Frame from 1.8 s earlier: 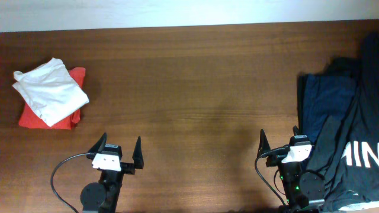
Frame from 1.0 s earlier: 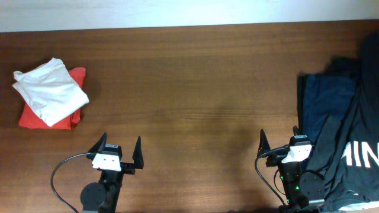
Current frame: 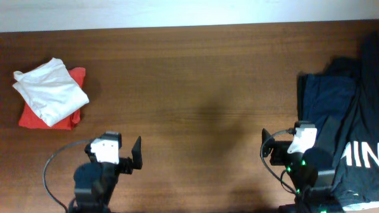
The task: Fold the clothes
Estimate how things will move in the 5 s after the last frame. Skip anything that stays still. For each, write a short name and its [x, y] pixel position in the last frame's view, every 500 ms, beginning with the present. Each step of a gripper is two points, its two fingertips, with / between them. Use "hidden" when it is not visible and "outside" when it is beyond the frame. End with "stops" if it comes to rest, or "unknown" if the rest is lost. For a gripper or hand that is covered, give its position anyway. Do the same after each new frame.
dark green Nike T-shirt: [356, 145] [355, 145] [351, 144] [343, 136] [338, 131] [335, 127] [308, 116] [282, 106] [270, 107] [267, 108] [265, 108]
navy blue garment: [329, 109] [329, 110] [329, 110] [325, 105] [321, 103] [317, 102] [299, 102] [282, 102] [267, 101] [261, 101] [261, 101]
black garment: [342, 77] [342, 77] [342, 76] [343, 72] [341, 70] [339, 70] [341, 70] [343, 71] [334, 75] [329, 77] [329, 77]
dark shorts with white waistband: [349, 186] [348, 185] [344, 183] [334, 173] [328, 169] [323, 167] [304, 162] [285, 158] [281, 157] stops
robot's left gripper: [107, 134]/[139, 138] [109, 123]/[140, 126] [109, 123]/[140, 126] [109, 123]/[140, 126] [109, 123]/[140, 126] [109, 123]/[140, 126] [109, 123]/[140, 126] [109, 123]/[140, 126] [135, 116]/[161, 122] [193, 132]/[215, 136] [194, 98]/[194, 98]
robot's right gripper: [264, 131]/[293, 131] [289, 139]/[315, 153] [317, 156]/[322, 161] [330, 119]/[332, 121] [306, 132]/[315, 138] [313, 110]/[314, 110] [333, 66]/[333, 66] [224, 77]/[229, 75] [268, 89]/[288, 92] [280, 96]/[301, 101] [281, 96]/[302, 101]

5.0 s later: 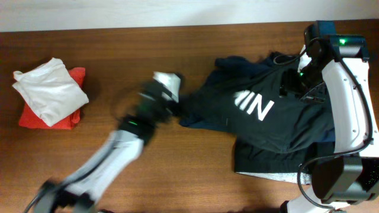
dark green Nike T-shirt: [265, 108] [201, 95] [206, 95] [209, 108] [184, 105] [175, 102] stops
navy blue garment: [261, 101] [258, 115] [267, 115] [292, 140] [303, 147] [305, 143] [312, 133] [328, 128] [325, 127] [333, 122] [346, 120]
black garment: [329, 77] [317, 71] [316, 67] [329, 66] [336, 68] [335, 70] [335, 71] [331, 75] [332, 74] [335, 72] [336, 72]
dark shorts with white waistband: [281, 157] [275, 157] [277, 157] [327, 172] [356, 180] stops
robot's left gripper: [194, 98]/[194, 98] [89, 86]/[89, 86] [112, 89]/[112, 89] [107, 87]/[107, 87] [79, 56]/[79, 56] [127, 133]/[151, 122] [142, 145]/[166, 138] stops
robot's right gripper: [281, 96]/[302, 101] [276, 100]/[278, 101] [237, 118]/[241, 118] [345, 141]/[345, 142] [283, 109]/[292, 112] [260, 123]/[267, 123] [267, 127]/[267, 127] outside [310, 91]/[326, 98] [303, 118]/[306, 119] outside

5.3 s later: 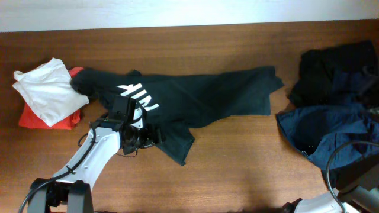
dark green Nike T-shirt: [176, 101] [176, 101] [171, 109] [162, 122] [162, 122] [164, 120] [172, 104] [177, 72] [181, 60] [167, 15] [194, 76]
robot's left gripper: [142, 145]/[166, 138] [147, 148]/[171, 139] [155, 133]/[156, 133] [105, 144]/[105, 144] [104, 144]/[104, 144] [104, 144]/[104, 144] [92, 102]/[92, 102] [25, 50]/[25, 50] [81, 13]/[81, 13] outside [130, 111]/[130, 111]
robot's right gripper: [352, 99]/[364, 111] [271, 92]/[288, 96] [273, 96]/[290, 99] [267, 106]/[283, 111] [258, 131]/[271, 138] [261, 131]/[262, 131] [280, 90]/[280, 90] [332, 38]/[332, 38] outside outside [286, 107]/[287, 107]

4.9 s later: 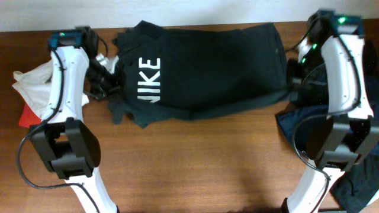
dark green Nike T-shirt: [195, 72] [190, 91] [185, 84] [185, 76] stops
robot's left gripper: [128, 97]/[128, 97] [112, 146]/[112, 146] [106, 118]/[106, 118] [112, 88]/[112, 88] [117, 88]/[126, 82] [134, 111]/[148, 112] [139, 115]/[139, 115] [122, 89]/[146, 92] [102, 115]/[121, 110] [101, 111]/[103, 110] [110, 104]/[125, 103]
robot's right gripper: [292, 89]/[293, 89] [283, 137]/[283, 137] [277, 115]/[277, 115] [272, 84]/[272, 84] [272, 83]/[280, 85] [273, 110]/[278, 112] [273, 111]/[278, 112] [273, 111]/[278, 112] [273, 111]/[281, 113] [273, 114]/[281, 116] [273, 115]/[281, 117]

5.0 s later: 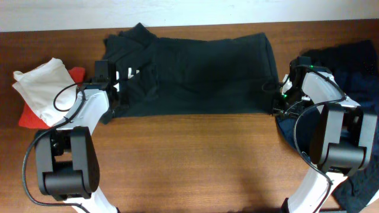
folded white garment: [50, 92] [50, 92] [50, 92] [50, 92] [50, 92] [50, 92] [50, 92] [50, 92] [50, 92] [46, 93] [41, 93]
folded red garment: [53, 99] [53, 99] [53, 99] [53, 99] [53, 99] [53, 99] [53, 99] [53, 99] [53, 99] [48, 100] [44, 101]
robot's left gripper: [110, 104]/[125, 103] [94, 123]/[117, 118] [100, 113]/[103, 112] [77, 112]/[91, 108] [96, 109]/[113, 107] [95, 109]/[114, 106] [104, 111]/[121, 111] [98, 108]/[115, 108] [94, 93]/[95, 93] [82, 92]/[99, 92] [64, 111]/[78, 105]
robot's right gripper: [273, 115]/[281, 117] [273, 115]/[281, 118] [273, 117]/[281, 119] [273, 117]/[281, 119] [267, 109]/[277, 112] [269, 115]/[269, 115] [278, 118]/[278, 118] stops

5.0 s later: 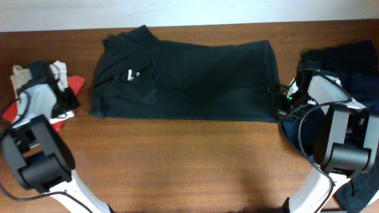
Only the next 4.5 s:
dark green Nike T-shirt: [184, 79] [186, 80] [186, 83] [185, 89] [183, 95] [183, 100] [185, 103] [187, 105] stops
robot's left gripper: [64, 111]/[78, 105] [107, 104]/[121, 102] [95, 114]/[108, 112] [90, 118]/[90, 118] [77, 119]/[79, 119] [76, 144]/[76, 144] [73, 143]/[87, 141] [105, 60]/[125, 60] [124, 52]/[126, 52] [130, 88]/[130, 88]
robot's right gripper: [279, 119]/[279, 119] [279, 122]/[280, 122] [280, 123]/[280, 123] [280, 123]/[280, 123] [281, 128]/[281, 128] [289, 144]/[289, 144] [287, 129]/[300, 135] [272, 107]/[293, 113] [271, 93]/[291, 97] [267, 59]/[285, 61]

